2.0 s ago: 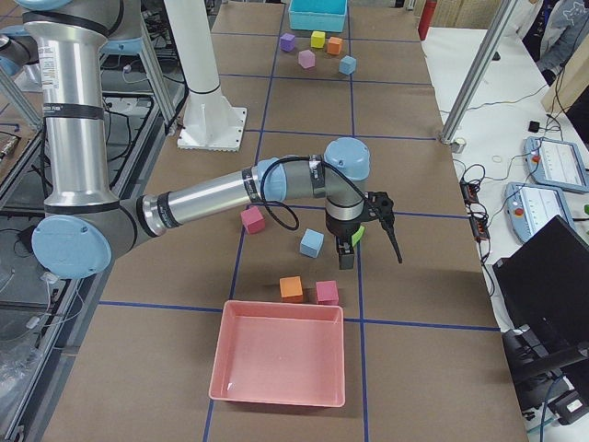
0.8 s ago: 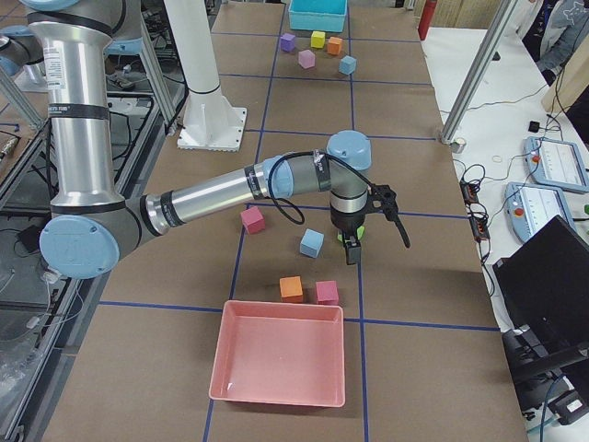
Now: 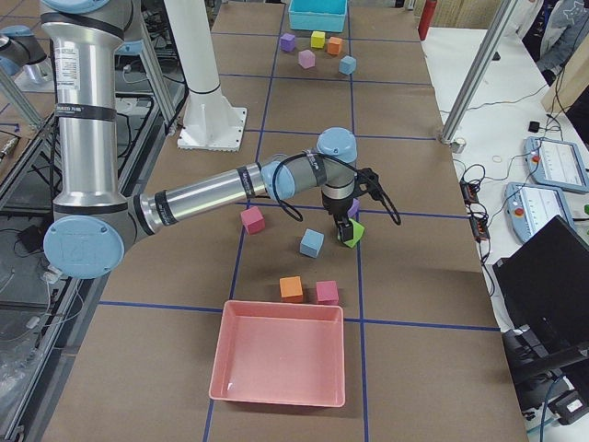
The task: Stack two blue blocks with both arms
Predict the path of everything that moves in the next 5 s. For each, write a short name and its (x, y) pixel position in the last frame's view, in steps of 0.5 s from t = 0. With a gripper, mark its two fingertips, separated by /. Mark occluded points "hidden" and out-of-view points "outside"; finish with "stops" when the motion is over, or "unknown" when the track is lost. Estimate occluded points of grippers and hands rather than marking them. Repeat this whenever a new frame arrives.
robot's right gripper: (333, 214)/(344, 239) (328, 210)/(335, 235) (327, 208)/(332, 233) (325, 210)/(328, 234) (320, 217)/(323, 242) (316, 220)/(318, 243) (321, 217)/(322, 239) (327, 228)/(327, 251) (328, 228)/(327, 250) (323, 226)/(321, 248) (318, 227)/(317, 249)

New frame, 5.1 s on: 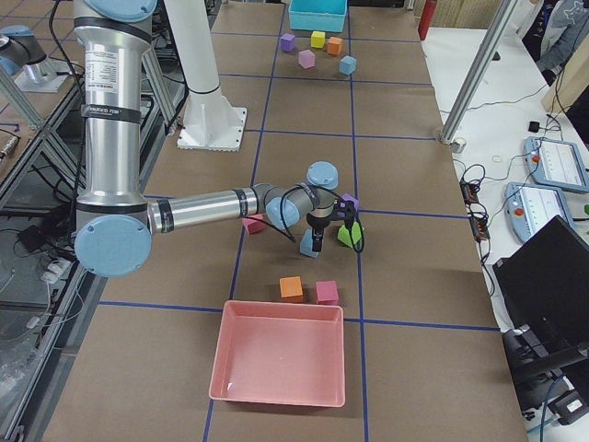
light blue block: (311, 243) (311, 243) (311, 243) (311, 243) (311, 243) (311, 242) (312, 239) (313, 236) (313, 209) (313, 178) (316, 144)
robot's right gripper: (317, 227)/(316, 250) (316, 229)/(315, 251) (315, 229)/(314, 251) (315, 232)/(313, 253) (314, 232)/(312, 254) (311, 235)/(310, 255) (312, 238)/(311, 253) (314, 230)/(313, 245) (313, 207)/(313, 222) (314, 173)/(315, 186) (315, 139)/(317, 150)

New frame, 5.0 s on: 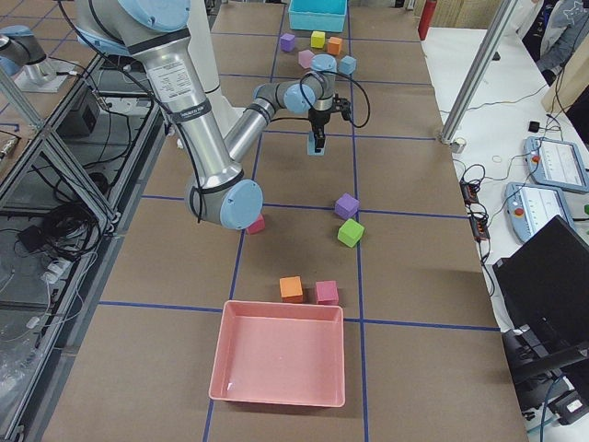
light blue block: (316, 145) (318, 136) (320, 128) (318, 126) (316, 126) stops
robot's left gripper: outside outside outside outside outside outside outside outside outside (353, 2)/(353, 10) (353, 23)/(354, 31)
robot's right gripper: (315, 141)/(317, 152) (317, 123)/(320, 133) (319, 121)/(321, 131) (319, 124)/(320, 133) (319, 123)/(319, 132) (314, 124)/(314, 132) (313, 123)/(313, 132) (314, 117)/(314, 131) (319, 108)/(319, 123) (330, 115)/(331, 130) (346, 134)/(348, 152)

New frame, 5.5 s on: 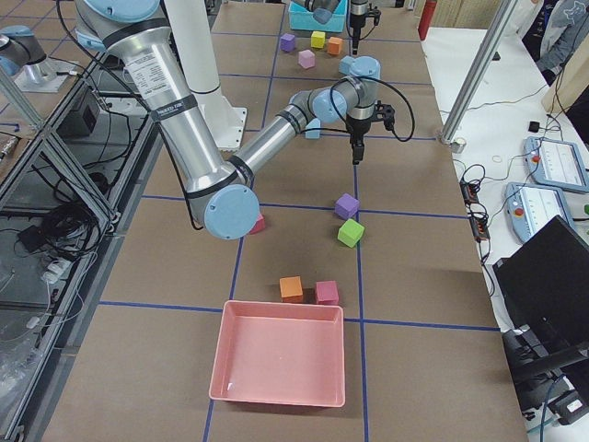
robot's left gripper: (356, 43)/(353, 53) (361, 47)/(353, 56) (357, 47)/(350, 56) (351, 52)/(344, 61) (350, 53)/(343, 61) (350, 53)/(343, 61) (350, 54)/(343, 62) (350, 56)/(343, 64) (351, 59)/(344, 67) stops

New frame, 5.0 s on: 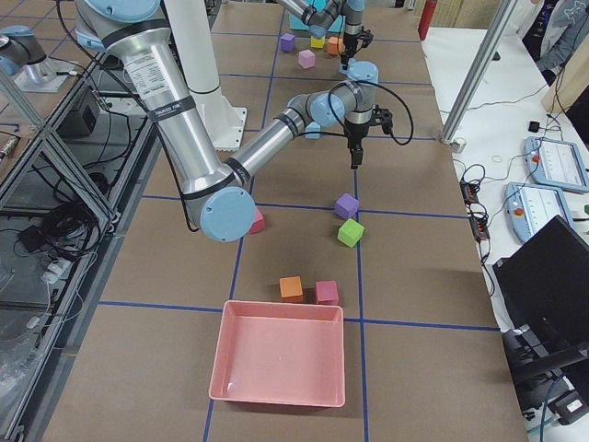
light blue block: (347, 65) (342, 67) (337, 69) (332, 73) (329, 82) hidden hidden hidden hidden hidden hidden
robot's left gripper: (349, 62)/(344, 68) (349, 61)/(344, 67) (344, 59)/(342, 65) (330, 69)/(330, 76) (326, 78)/(328, 85) (324, 91)/(325, 100) (319, 101)/(320, 109) (316, 105)/(316, 114) (314, 106)/(314, 115) stops

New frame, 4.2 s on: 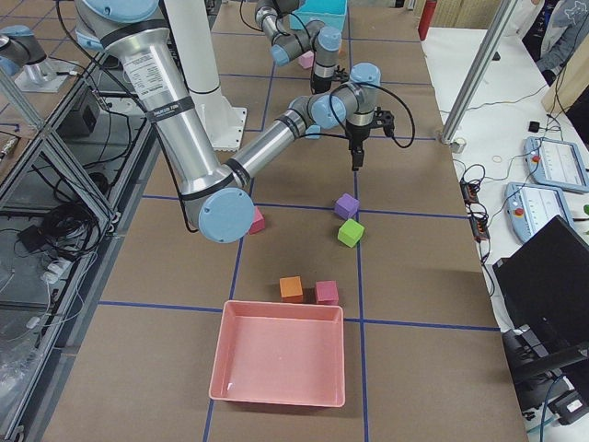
robot's left gripper: (314, 108)/(314, 117) (314, 109)/(315, 119) (315, 106)/(316, 118) (315, 98)/(315, 110) (323, 79)/(323, 89) (340, 46)/(338, 55) (358, 9)/(354, 18) outside outside outside outside
robot's right gripper: (351, 150)/(355, 169) (352, 150)/(355, 170) (351, 150)/(355, 170) (351, 150)/(355, 169) (353, 147)/(357, 167) (365, 157)/(369, 178) (379, 179)/(385, 202) (393, 201)/(400, 226) (388, 239)/(393, 267) (375, 261)/(377, 291) (370, 263)/(372, 294)

